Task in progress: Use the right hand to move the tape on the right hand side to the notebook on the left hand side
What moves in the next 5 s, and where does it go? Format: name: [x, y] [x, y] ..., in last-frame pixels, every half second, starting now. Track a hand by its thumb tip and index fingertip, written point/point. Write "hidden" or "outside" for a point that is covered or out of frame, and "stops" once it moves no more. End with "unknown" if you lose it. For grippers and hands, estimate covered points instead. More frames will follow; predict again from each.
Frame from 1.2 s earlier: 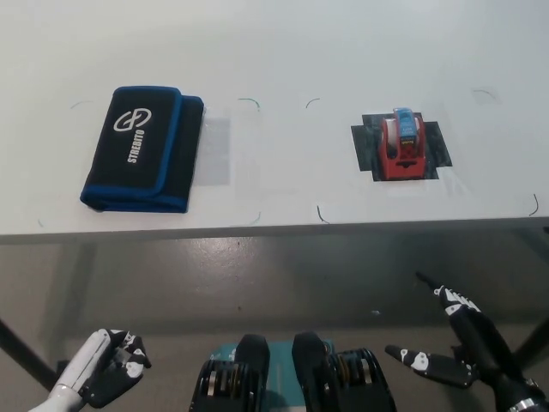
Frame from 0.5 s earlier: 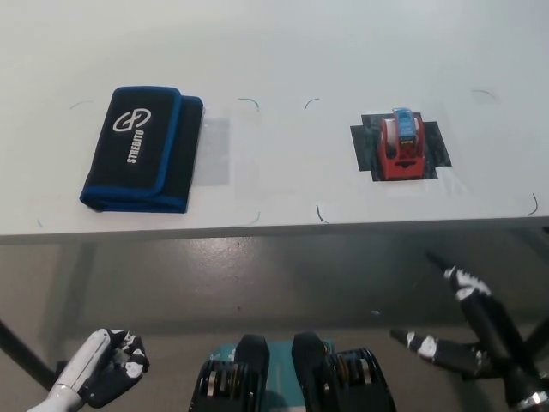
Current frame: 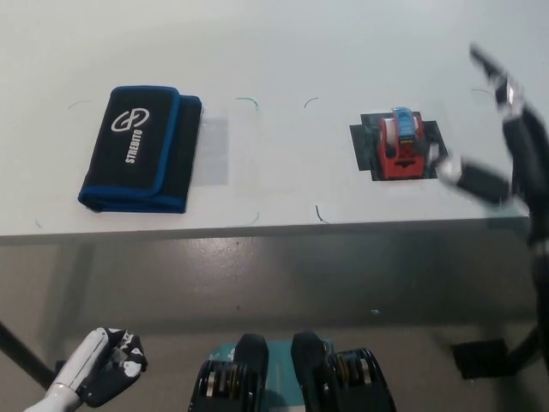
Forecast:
left robot hand: [144, 363]/[138, 347] [142, 369]/[135, 350] [141, 372]/[134, 354] [143, 377]/[135, 358] [141, 382]/[135, 364] [139, 382]/[133, 363] [139, 380]/[132, 363] [138, 379]/[131, 362] [137, 380]/[129, 361] [136, 377]/[128, 358] [136, 373]/[129, 354]
right robot hand: [417, 147]/[472, 48] [392, 39]/[459, 0] [397, 47]/[431, 10] [405, 57]/[423, 45] [403, 72]/[413, 63] [403, 71]/[413, 61] [397, 68]/[406, 57] [397, 72]/[407, 59] [404, 72]/[417, 57] [412, 77]/[425, 64] [405, 99]/[419, 89]

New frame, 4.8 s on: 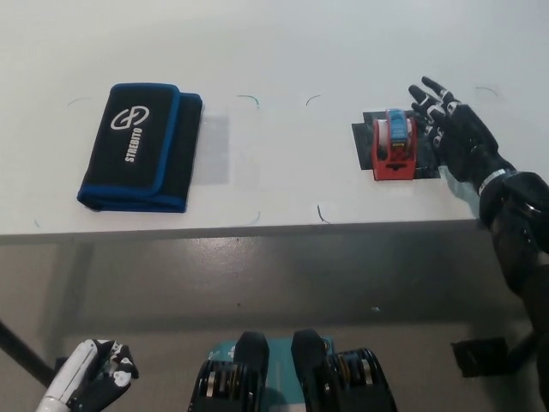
red tape dispenser: [394, 146] [392, 146] [371, 151] [322, 163] [263, 179] [250, 183] stops
left robot hand: [136, 374]/[129, 355] [136, 372]/[129, 353] [138, 380]/[130, 361] [142, 384]/[134, 367] [146, 391]/[139, 372] [158, 391]/[147, 375] [153, 403]/[146, 385] [150, 410]/[144, 395] [150, 410]/[145, 399] [151, 408]/[144, 389] [150, 410]/[144, 398]
right robot hand: [411, 88]/[423, 79] [397, 114]/[413, 103] [377, 117]/[391, 106] [325, 124]/[337, 113] [266, 137]/[279, 126] [250, 141]/[262, 130] [246, 146]/[260, 130] [300, 126]/[313, 92] [363, 182]/[382, 120] [411, 372]/[444, 282] [410, 410]/[439, 326]

